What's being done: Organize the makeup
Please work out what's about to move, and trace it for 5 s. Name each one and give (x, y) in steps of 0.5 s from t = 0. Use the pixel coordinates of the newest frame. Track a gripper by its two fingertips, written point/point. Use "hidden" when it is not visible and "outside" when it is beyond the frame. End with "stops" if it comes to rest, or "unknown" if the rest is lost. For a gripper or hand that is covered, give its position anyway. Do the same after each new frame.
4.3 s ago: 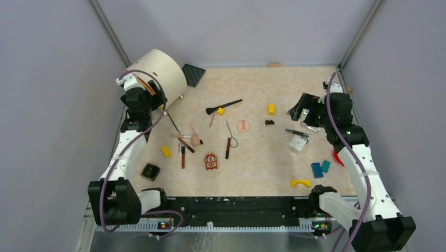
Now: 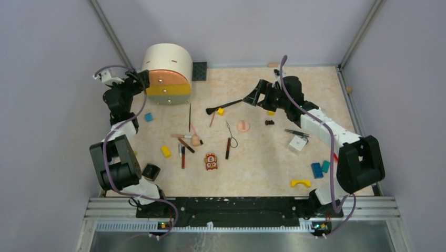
cream round makeup organizer: (168, 74) (169, 74) (170, 75) (170, 75) (171, 76) (172, 76) (173, 77) (173, 77) stops
orange organizer drawer: (167, 75) (168, 75) (169, 76) (171, 76) (172, 76) (173, 76) (174, 77) (175, 77) stops
robot's left gripper: (133, 76)/(147, 70) (142, 90)/(154, 85) (127, 104)/(132, 96) (125, 93)/(129, 85) (131, 85)/(135, 77) (134, 79)/(138, 70) (142, 80)/(146, 72) (152, 87)/(156, 79) (154, 92)/(161, 82) (147, 106)/(156, 92) (144, 129)/(155, 113)
robot's right gripper: (243, 99)/(257, 103) (232, 99)/(245, 103) (232, 99)/(245, 103) (225, 93)/(238, 97) (210, 82)/(224, 86) (203, 76)/(216, 79) (197, 73)/(208, 77) (199, 73)/(210, 77) (208, 80)/(221, 84) (236, 61)/(252, 64) (260, 81)/(277, 86)

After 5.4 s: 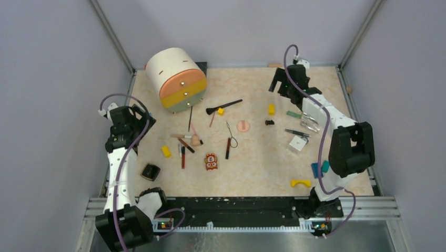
cream round makeup organizer: (176, 79) (176, 79) (176, 79) (177, 79) (177, 79) (177, 79) (177, 79) (177, 79) (178, 78) (180, 78) (185, 78)
orange organizer drawer: (179, 78) (179, 78) (179, 78) (179, 77) (179, 77) (179, 77) (179, 77) (179, 77) (180, 76) (183, 74) (192, 72)
robot's left gripper: (139, 135)/(152, 119) (137, 135)/(152, 121) (142, 133)/(156, 120) (144, 132)/(158, 120) (145, 132)/(160, 119) (145, 131)/(160, 119) (145, 131)/(160, 119) (145, 131)/(160, 119) (146, 131)/(161, 119) stops
robot's right gripper: (272, 86)/(291, 92) (224, 86)/(241, 85) (187, 87)/(200, 84) (181, 87)/(192, 85) (178, 86)/(187, 85) (177, 86)/(184, 84) (180, 85)/(183, 84) (182, 83)/(185, 82) (187, 81)/(190, 80) (193, 75)/(195, 74) (198, 76)/(201, 75)

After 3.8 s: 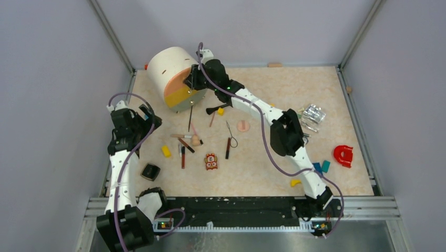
cream round makeup organizer: (177, 79) (179, 78) (183, 78) (188, 77) (190, 77) (190, 77) (189, 78) (187, 78) (185, 79) stops
orange organizer drawer: (179, 77) (182, 75) (188, 73) (197, 70) (199, 70) (200, 70) (199, 71) (197, 72) (195, 73) stops
robot's right gripper: (185, 81)/(188, 81) (189, 78)/(192, 77) (196, 76)/(199, 75) (203, 72)/(206, 71) (219, 65)/(219, 65) (215, 89)/(215, 89) (204, 93)/(204, 93) (200, 87)/(200, 87) (208, 84)/(211, 83) (204, 73)/(212, 71) (200, 73)/(207, 73)

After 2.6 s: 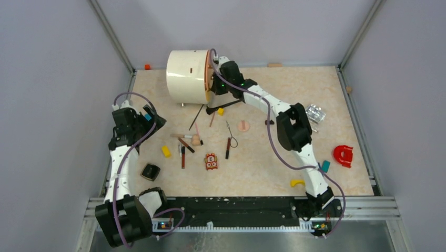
orange organizer drawer: (200, 70) (198, 71) (197, 72) (195, 73) (193, 75) (192, 75) (192, 75) (192, 75) (192, 75) (194, 76) (199, 78)
thin black makeup brush: (196, 118) (193, 117) (191, 117) (189, 116) stops
robot's right gripper: (211, 90)/(211, 90) (205, 93)/(205, 92) (198, 84)/(198, 84) (211, 80)/(216, 79) (203, 72)/(210, 70) (200, 75)/(206, 75) (198, 74)/(203, 74) (198, 75)/(201, 75) (199, 75)/(200, 75) (201, 77)/(203, 77) (207, 80)/(208, 80)

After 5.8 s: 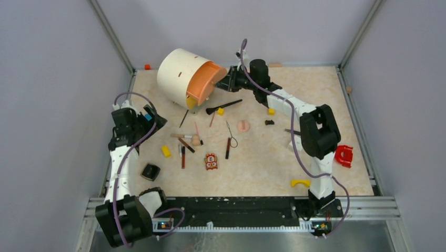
robot's left gripper: (152, 131)/(166, 120) (152, 131)/(166, 120) (152, 131)/(166, 120) (152, 131)/(166, 120) (152, 131)/(166, 120) (152, 131)/(166, 120) (152, 131)/(166, 120) (152, 131)/(166, 120) (152, 131)/(166, 120) (168, 129)/(182, 121) (172, 128)/(183, 123)
robot's right gripper: (216, 85)/(217, 85) (218, 87)/(220, 86) (221, 88)/(222, 87) (221, 88)/(223, 87) (221, 88)/(223, 87) (222, 88)/(224, 88) (222, 89)/(225, 88) (223, 88)/(228, 87) (233, 92)/(240, 91) (247, 99)/(256, 97) (251, 106)/(259, 103)

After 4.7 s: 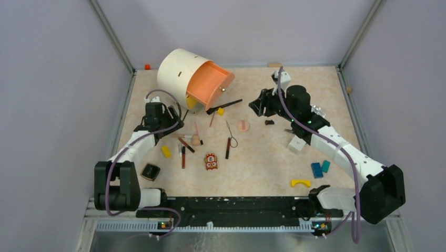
thin black makeup brush: (185, 116) (185, 116) (185, 116) (184, 116) (182, 116) (178, 120) (177, 124) (173, 120) (168, 113) (184, 101) (211, 84)
robot's left gripper: (172, 129)/(183, 123) (171, 125)/(183, 121) (174, 122)/(185, 119) (173, 123)/(183, 120) (176, 123)/(179, 122) (179, 127)/(180, 127) (178, 130)/(178, 130) (180, 131)/(180, 131) (171, 126)/(171, 126) (184, 116)/(184, 116) (208, 100)/(208, 100)
robot's right gripper: (250, 103)/(259, 101) (251, 109)/(260, 106) (252, 111)/(260, 108) (252, 111)/(260, 108) (252, 112)/(261, 109) (252, 112)/(261, 109) (252, 112)/(261, 109) (252, 112)/(260, 109) (254, 110)/(262, 108) (255, 108)/(264, 106) (258, 108)/(267, 107)

